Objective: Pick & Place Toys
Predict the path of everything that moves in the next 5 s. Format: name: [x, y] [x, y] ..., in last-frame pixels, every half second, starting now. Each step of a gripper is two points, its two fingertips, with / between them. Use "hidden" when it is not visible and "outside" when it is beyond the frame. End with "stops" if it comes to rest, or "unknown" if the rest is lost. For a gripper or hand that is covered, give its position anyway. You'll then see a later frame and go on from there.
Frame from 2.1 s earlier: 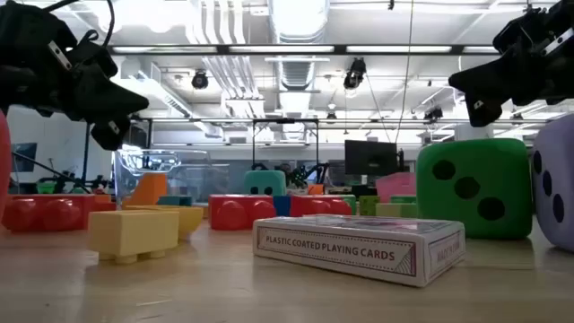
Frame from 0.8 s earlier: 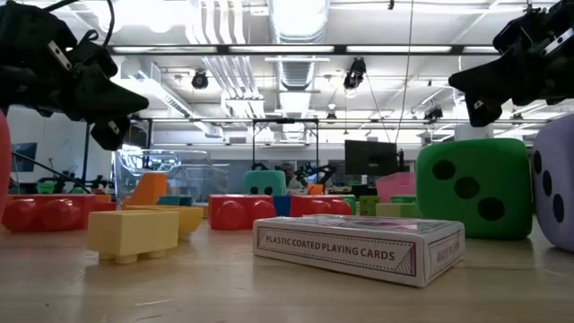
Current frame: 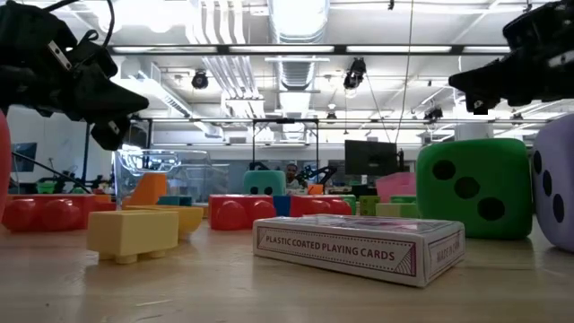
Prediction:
robot's left gripper: [147, 107]/[147, 106] [147, 107]/[147, 106] [161, 66]/[160, 66] [161, 78]/[161, 78] [166, 76]/[166, 76] [159, 105]/[169, 88] [144, 114]/[168, 85] [139, 142]/[167, 131] [142, 169]/[171, 168] [145, 185]/[173, 186] [142, 194]/[155, 195]
robot's right gripper: [451, 82]/[450, 82] [450, 59]/[449, 59] outside outside outside outside stops

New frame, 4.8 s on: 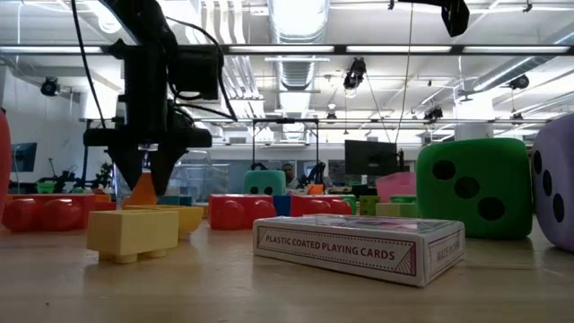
orange toy block: [146, 191] [147, 189] [154, 168] [169, 132] [175, 139] [169, 174] [166, 187] stops
robot's left gripper: [138, 194]/[159, 196] [142, 194]/[155, 195] [151, 164]/[165, 161] [171, 115]/[183, 109] [169, 135]/[180, 132] [166, 171]/[176, 171] [163, 182]/[174, 183] [163, 182]/[174, 183] [163, 182]/[174, 183] [158, 182]/[180, 183] [156, 181]/[183, 183]

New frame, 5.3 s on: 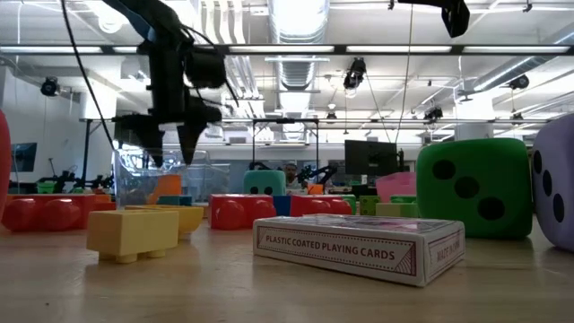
robot's left gripper: [160, 164]/[188, 162] [174, 125]/[191, 114] [180, 105]/[192, 83] [169, 95]/[185, 65] [162, 77]/[168, 36] [154, 71]/[155, 26] [153, 58]/[146, 5] [151, 57]/[143, 3] [153, 59]/[146, 6] [155, 60]/[151, 10] [155, 60]/[151, 9]
robot's right gripper: outside outside outside outside outside/[381, 23] outside/[415, 32] [446, 7]/[444, 42] [478, 64]/[466, 94] [474, 83]/[474, 112] [469, 103]/[470, 131] [462, 117]/[461, 146]

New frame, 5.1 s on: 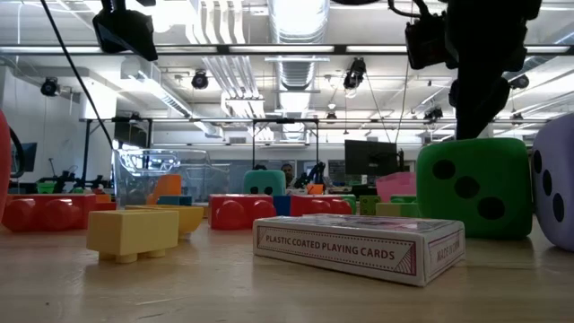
green foam die: [474, 188] [473, 186] [472, 183] [472, 182] [472, 181] [452, 140] [426, 98] [415, 96] [404, 94] [410, 125] [416, 158]
robot's left gripper: [155, 60]/[151, 9] [155, 60]/[150, 10] [154, 63]/[149, 13] [154, 63]/[149, 13] [154, 63]/[150, 13] [154, 63]/[150, 13] [156, 64]/[152, 15] [172, 72]/[174, 33] [183, 72]/[186, 38] [188, 72]/[195, 40] [187, 73]/[199, 41]
robot's right gripper: [465, 123]/[462, 150] [464, 148]/[455, 177] [467, 154]/[462, 195] [469, 163]/[466, 190] [470, 155]/[472, 179] [449, 111]/[452, 130] [421, 54]/[424, 72] [393, 50]/[397, 63] [398, 68]/[405, 73] [403, 117]/[409, 118] [409, 152]/[414, 151]

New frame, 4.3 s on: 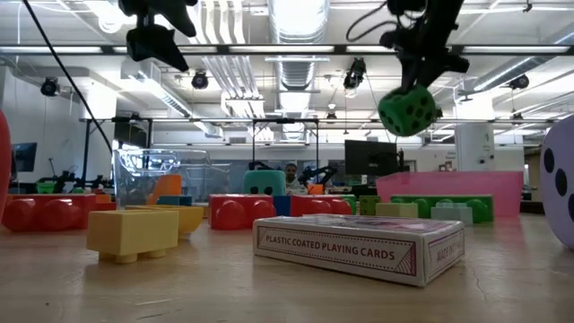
green foam die: [407, 111] [414, 145] [417, 172] [411, 177] [405, 182] [402, 186] [402, 186] [405, 190] stops
robot's left gripper: [187, 71]/[193, 39] [187, 73]/[197, 41] [194, 68]/[207, 34] [202, 63]/[214, 26] [201, 63]/[214, 27] [201, 63]/[214, 27] [201, 63]/[214, 27] [201, 63]/[214, 27] [201, 63]/[214, 27] [202, 63]/[214, 27] [203, 65]/[220, 30]
robot's right gripper: [403, 96]/[410, 98] [407, 142]/[412, 142] [412, 161]/[416, 159] [404, 164]/[406, 162] [402, 170]/[401, 168] [399, 177]/[397, 174] [400, 178]/[396, 172] [404, 179]/[397, 169] [401, 172]/[398, 163] [421, 111]/[426, 121] [470, 107]/[468, 127]

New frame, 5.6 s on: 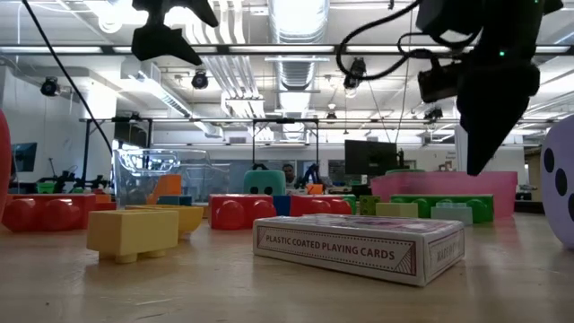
long green toy block: [442, 208] [442, 208] [441, 208] [438, 200] [432, 180] [382, 61] [354, 37] [327, 12] [317, 12] [319, 9] [323, 4]
robot's left gripper: [201, 64]/[215, 28] [200, 64]/[214, 27] [200, 64]/[214, 27] [200, 64]/[214, 27] [199, 62]/[213, 22] [235, 29]/outside [260, 31]/outside [285, 26]/outside [290, 25]/outside [297, 11]/outside [298, 6]/outside
robot's right gripper: [474, 177]/[473, 177] [476, 210]/[472, 199] [472, 225]/[471, 214] [473, 221]/[472, 216] [462, 190]/[462, 190] [398, 66]/[400, 78] [352, 42]/[352, 50] [340, 23]/[340, 31] [340, 26]/[340, 35] [339, 25]/[340, 33] [341, 16]/[341, 35]

